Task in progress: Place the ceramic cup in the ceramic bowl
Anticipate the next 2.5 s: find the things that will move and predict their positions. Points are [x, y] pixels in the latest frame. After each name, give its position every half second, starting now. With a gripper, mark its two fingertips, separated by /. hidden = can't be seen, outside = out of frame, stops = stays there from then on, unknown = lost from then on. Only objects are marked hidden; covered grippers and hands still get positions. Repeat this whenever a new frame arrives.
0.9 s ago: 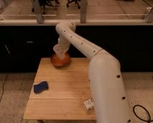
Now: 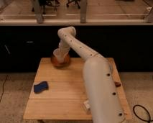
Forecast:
robot's right gripper: [62, 56]/[62, 55] [63, 57]/[62, 57] [64, 59]/[61, 56] [67, 61]/[57, 53] stops

